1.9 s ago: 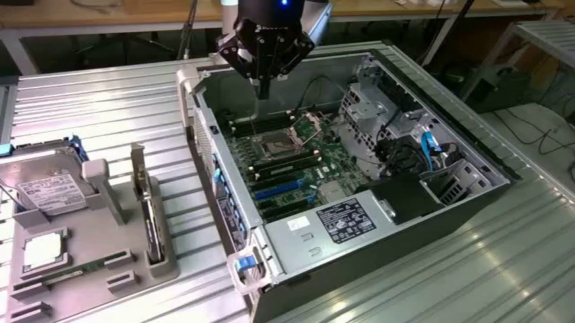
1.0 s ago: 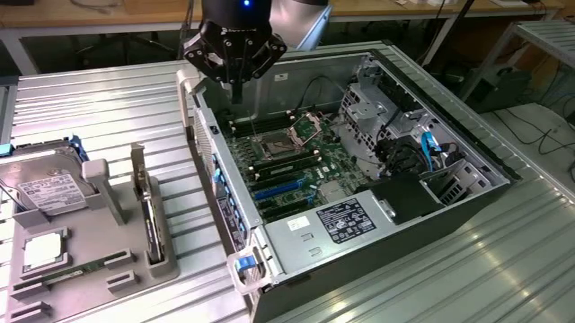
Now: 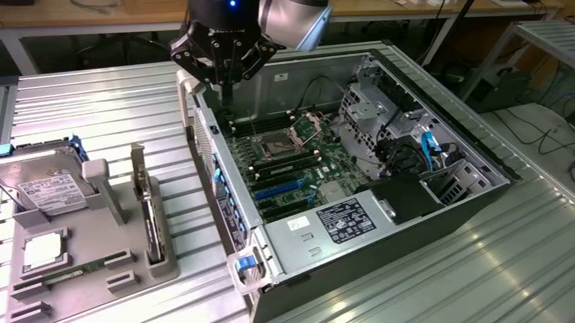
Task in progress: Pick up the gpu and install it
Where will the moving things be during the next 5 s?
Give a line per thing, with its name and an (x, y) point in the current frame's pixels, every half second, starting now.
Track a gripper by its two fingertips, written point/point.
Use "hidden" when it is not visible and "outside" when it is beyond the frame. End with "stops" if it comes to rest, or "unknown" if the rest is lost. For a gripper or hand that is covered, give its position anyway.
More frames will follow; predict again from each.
gripper: (227, 101)/(227, 101) (223, 102)/(222, 102) (220, 103)/(219, 103) (215, 104)/(214, 104) (211, 104)/(211, 105) (207, 105)/(207, 105) (204, 106)/(203, 107) (200, 107)/(199, 108) (197, 108)/(196, 108) (194, 109)/(193, 109) (191, 110)/(190, 110)

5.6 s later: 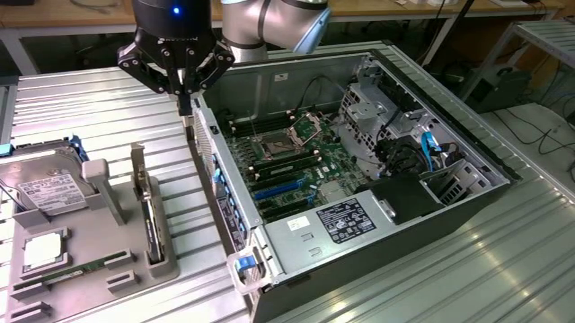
gripper: (187, 111)/(186, 111) (183, 112)/(182, 112) (179, 113)/(178, 113) (175, 114)/(175, 114) (171, 115)/(171, 115) (167, 117)/(167, 117) (163, 118)/(163, 118) (160, 119)/(159, 119) (156, 120)/(155, 120) (152, 121)/(151, 121) (147, 123)/(147, 123)

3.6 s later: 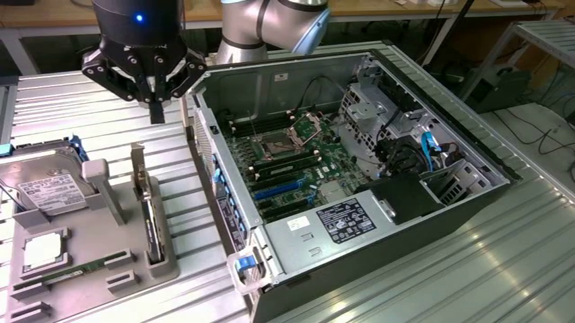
gripper: (159, 119)/(159, 119) (155, 120)/(155, 120) (151, 122)/(150, 122) (146, 123)/(146, 123) (141, 125)/(141, 125) (136, 127)/(135, 127) (131, 129)/(131, 129) (130, 129)/(130, 129) (130, 129)/(130, 129) (130, 129)/(129, 129) (141, 128)/(119, 130)

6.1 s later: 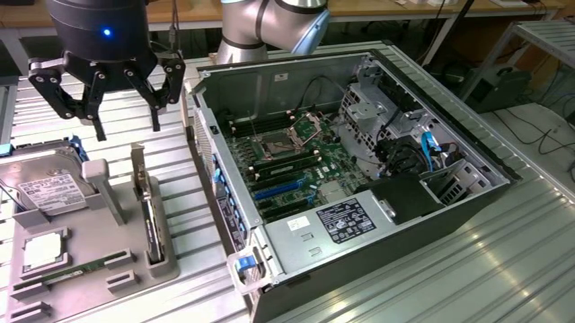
gripper: (153, 127)/(105, 136) (158, 129)/(110, 140) (159, 131)/(112, 142) (160, 133)/(112, 143) (161, 137)/(113, 147) (161, 137)/(113, 147) (160, 140)/(111, 150) (156, 146)/(107, 157) (157, 149)/(107, 160) (155, 153)/(105, 164) (156, 158)/(105, 170)

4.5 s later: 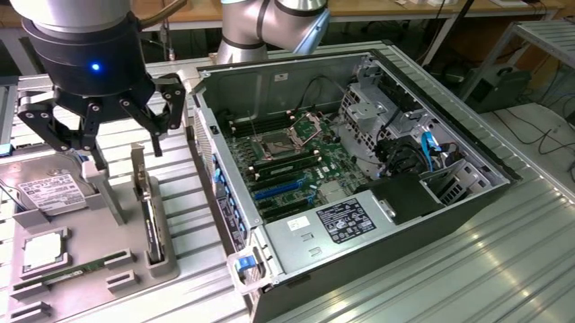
gripper: (155, 153)/(105, 164) (156, 158)/(105, 170) (157, 163)/(106, 176) (158, 165)/(107, 178) (158, 167)/(108, 180) (159, 169)/(109, 182) (159, 170)/(110, 183) (159, 172)/(111, 184) (160, 174)/(112, 187) stops

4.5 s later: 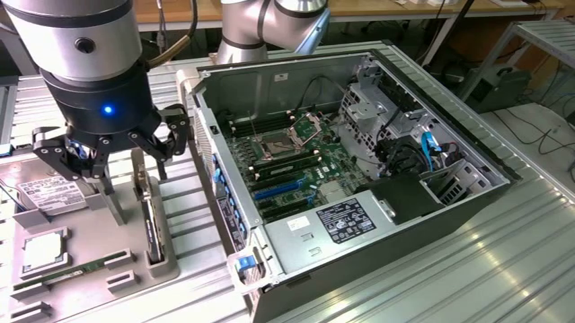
gripper: (161, 175)/(113, 188) (161, 176)/(113, 189) (161, 178)/(114, 191) (162, 179)/(115, 192) (162, 181)/(115, 194) (162, 182)/(116, 195) (163, 183)/(117, 196) (163, 184)/(117, 197) (163, 186)/(118, 199) stops

